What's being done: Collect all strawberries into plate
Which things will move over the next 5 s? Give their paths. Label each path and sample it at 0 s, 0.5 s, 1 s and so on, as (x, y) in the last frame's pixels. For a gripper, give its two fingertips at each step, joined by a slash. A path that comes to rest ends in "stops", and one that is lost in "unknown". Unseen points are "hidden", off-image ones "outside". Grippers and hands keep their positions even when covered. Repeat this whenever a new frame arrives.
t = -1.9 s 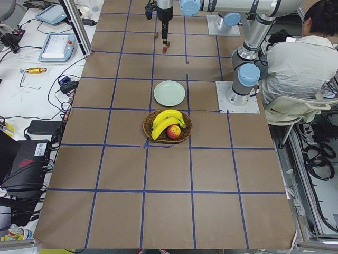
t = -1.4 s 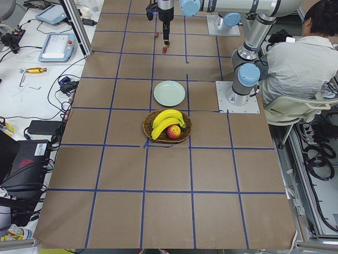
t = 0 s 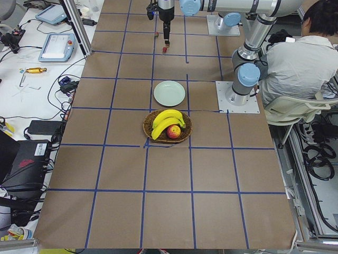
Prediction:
robot's right gripper: outside outside (162, 8)/(161, 1) (164, 24)/(161, 17) (163, 32)/(160, 26) (163, 35)/(160, 30) (164, 39)/(160, 33) (163, 39)/(160, 35) (162, 37)/(162, 37) (161, 36)/(161, 36) (158, 34)/(156, 31)

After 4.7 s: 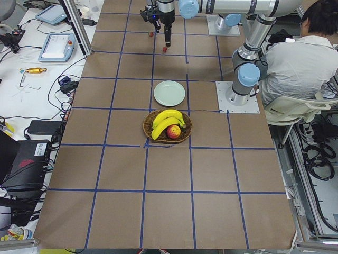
red strawberry: (151, 34) (151, 34) (151, 34) hidden hidden hidden hidden hidden hidden hidden (164, 62)
robot's right gripper: (160, 35)/(160, 35) (156, 35)/(154, 29) (153, 38)/(151, 31) (154, 39)/(152, 34) (153, 37)/(152, 35) (152, 33)/(152, 30) (158, 44)/(158, 42) (164, 56)/(164, 54) (166, 61)/(165, 59) (167, 62)/(165, 57) (167, 53)/(165, 46)

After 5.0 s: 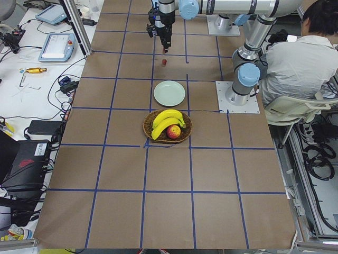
red strawberry: hidden hidden (167, 43) (167, 43) (167, 44) (167, 44) (165, 42) (164, 40) (163, 44) (163, 49) (163, 53)
robot's right gripper: (168, 54)/(165, 47) (167, 40)/(164, 33) (169, 38)/(168, 31) (171, 44)/(172, 36) (170, 47)/(172, 39) (171, 48)/(172, 41) (172, 47)/(172, 44) (167, 42)/(167, 40) (163, 41)/(163, 39) (166, 52)/(166, 49) (168, 58)/(168, 56)

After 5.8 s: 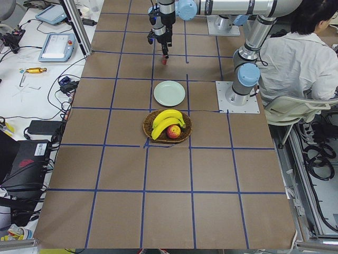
red strawberry: hidden (165, 50) (165, 50) (165, 50) (165, 50) (165, 50) (165, 50) (162, 47) (159, 43) (157, 42) (158, 49)
robot's right gripper: (169, 60)/(169, 55) (167, 53)/(167, 46) (169, 47)/(166, 39) (171, 47)/(165, 41) (171, 49)/(162, 45) (171, 52)/(162, 50) (171, 53)/(162, 51) (168, 53)/(165, 52) (165, 49)/(162, 47) (159, 46)/(156, 44) (162, 56)/(158, 54)

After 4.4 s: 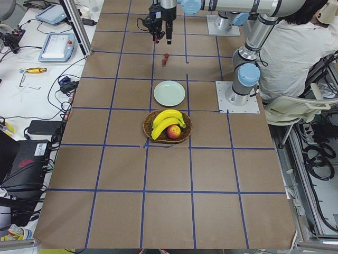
red strawberry: (157, 41) (158, 48) (160, 55) (162, 60) (164, 64) (164, 67) stops
robot's left gripper: (169, 45)/(170, 36) (169, 44)/(169, 35) (169, 44)/(169, 35) (170, 45)/(170, 36) (171, 46)/(171, 37) (171, 47)/(171, 38) (171, 47)/(171, 38) (171, 47)/(171, 38) (171, 48)/(171, 39) (169, 53)/(169, 44) (165, 59)/(164, 49)
robot's right gripper: (159, 45)/(156, 43) (161, 54)/(158, 52) (163, 63)/(160, 61) (165, 66)/(162, 64) (167, 69)/(164, 67) (169, 70)/(165, 68) (170, 62)/(161, 57) (164, 35)/(157, 30) (161, 9)/(157, 3) outside outside

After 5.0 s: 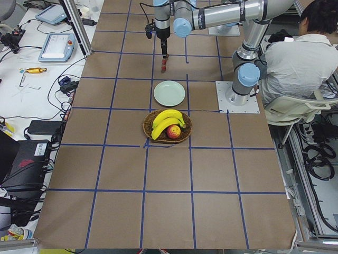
red strawberry: (164, 68) (164, 68) (164, 68) (164, 68) (164, 68) (164, 68) (164, 68) (162, 69) (162, 76) (166, 88) (171, 99)
robot's left gripper: (165, 58)/(164, 49) (167, 63)/(162, 55) (166, 65)/(157, 58) (165, 69)/(157, 62) (168, 69)/(159, 64) (170, 71)/(162, 66) (168, 70)/(164, 68) (165, 70)/(162, 68) (164, 77)/(162, 75) (168, 90)/(167, 87) (165, 90)/(162, 82)
robot's right gripper: outside outside outside outside (170, 1)/outside stops

